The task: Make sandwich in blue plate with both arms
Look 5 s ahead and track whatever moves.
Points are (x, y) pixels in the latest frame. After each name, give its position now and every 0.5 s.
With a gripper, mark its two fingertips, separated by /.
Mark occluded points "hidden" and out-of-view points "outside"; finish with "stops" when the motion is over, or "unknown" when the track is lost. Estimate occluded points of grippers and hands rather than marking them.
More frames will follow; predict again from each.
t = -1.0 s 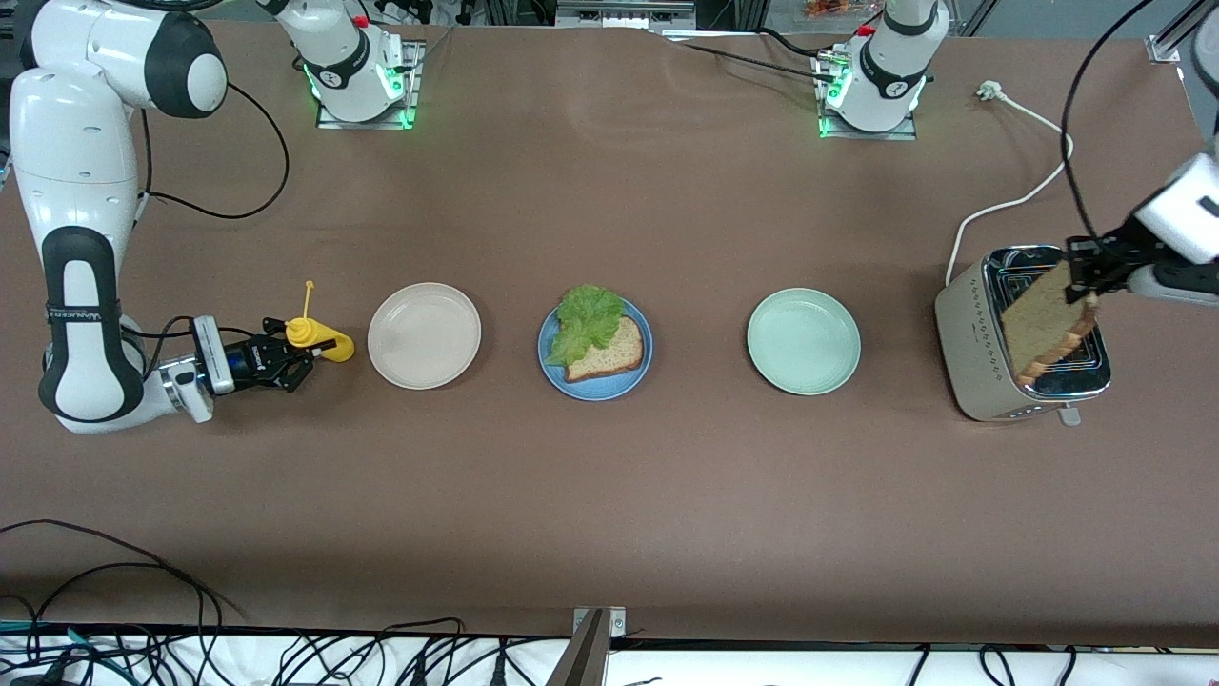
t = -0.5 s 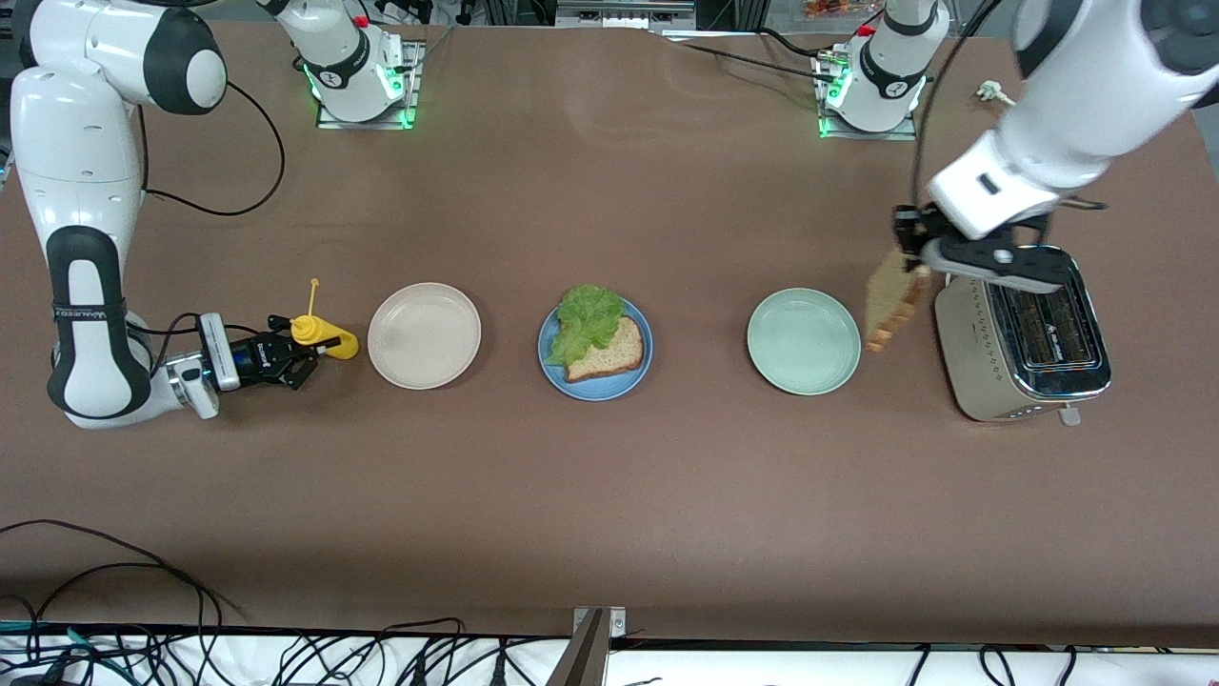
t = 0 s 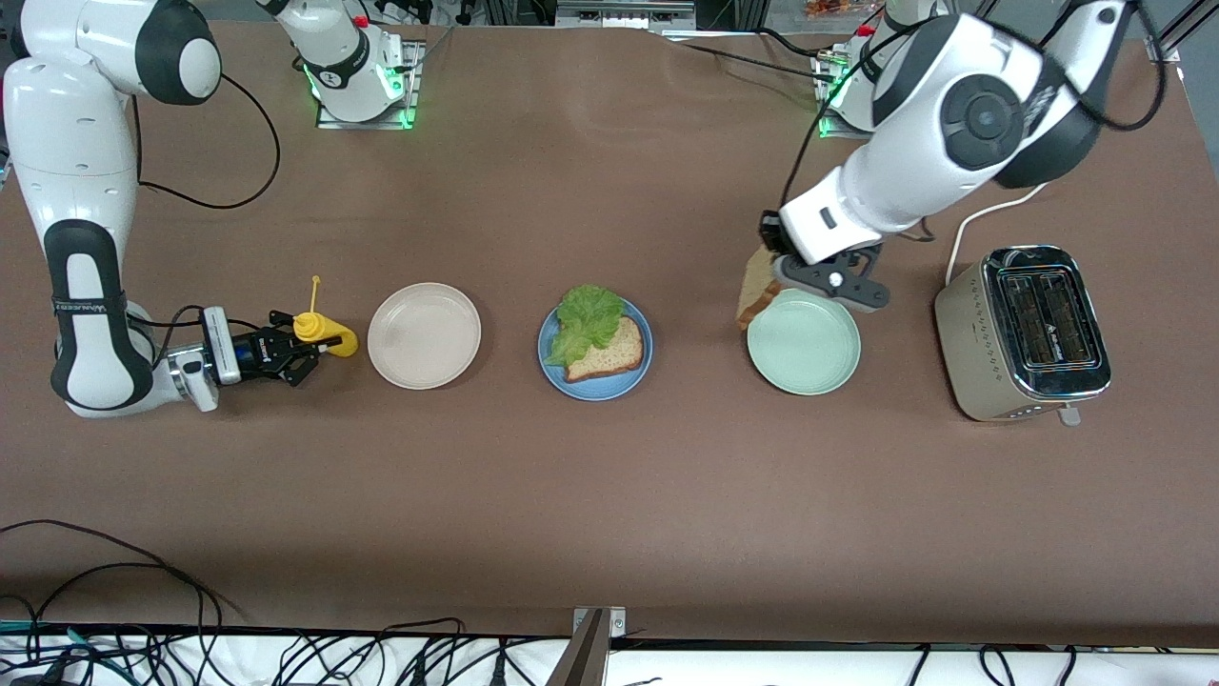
toasted bread slice: (758, 288) (698, 297) (637, 305) (588, 312) (584, 307) (585, 314) (589, 328) (589, 332) (593, 339) (601, 339) (604, 339)
robot's left gripper: (773, 258)/(778, 260) (675, 283)/(681, 285) (620, 282)/(625, 284) (601, 286)/(606, 288) (599, 289)/(603, 290) (592, 291)/(596, 292) (604, 318)/(608, 319) (600, 319)/(609, 321) (595, 320)/(622, 325) (609, 308)/(652, 319) (699, 284)/(753, 302)
robot's right gripper: (340, 338)/(338, 331) (324, 360)/(314, 321) (278, 368)/(267, 316) (215, 362)/(216, 305) (176, 343)/(199, 290) (139, 299)/(194, 264) (106, 260)/(176, 245) (65, 226)/(139, 228) (48, 216)/(122, 221) stops

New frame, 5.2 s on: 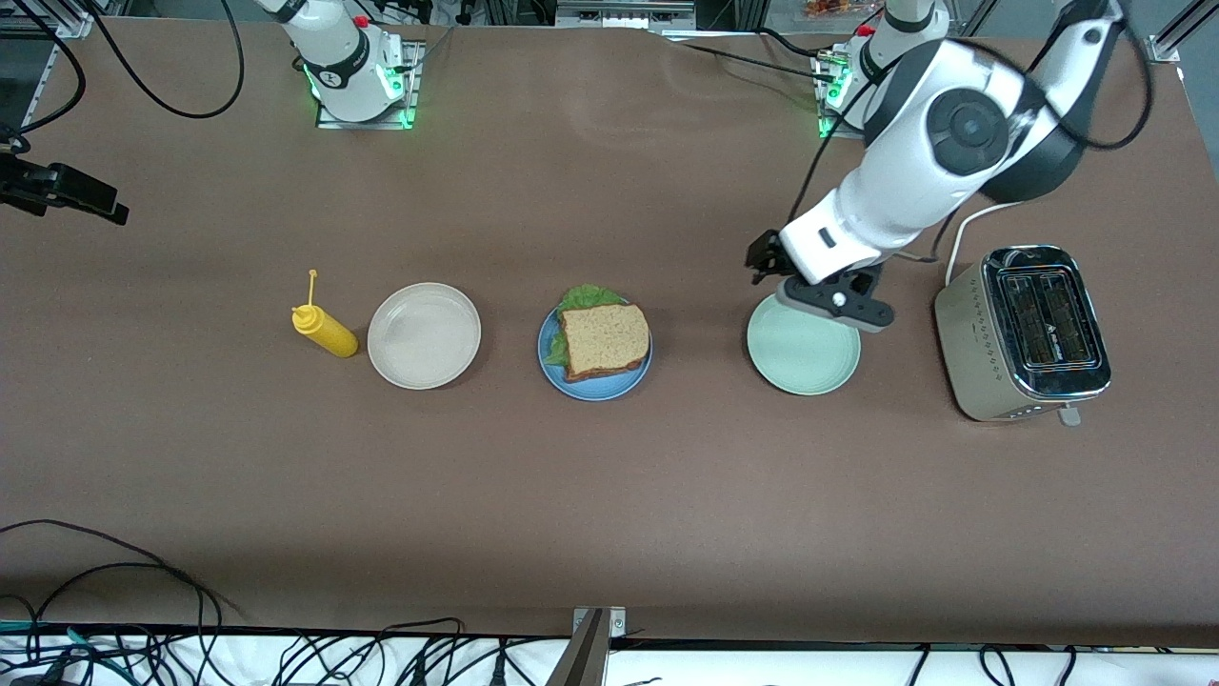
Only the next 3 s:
robot's left gripper: (758, 277)/(819, 296) (919, 235)/(991, 250) (1030, 184)/(1112, 196) (1054, 186)/(1140, 198) stops
robot's right gripper: (46, 209)/(121, 217) (44, 209)/(119, 218) (41, 215)/(117, 224) (35, 241)/(112, 249) stops

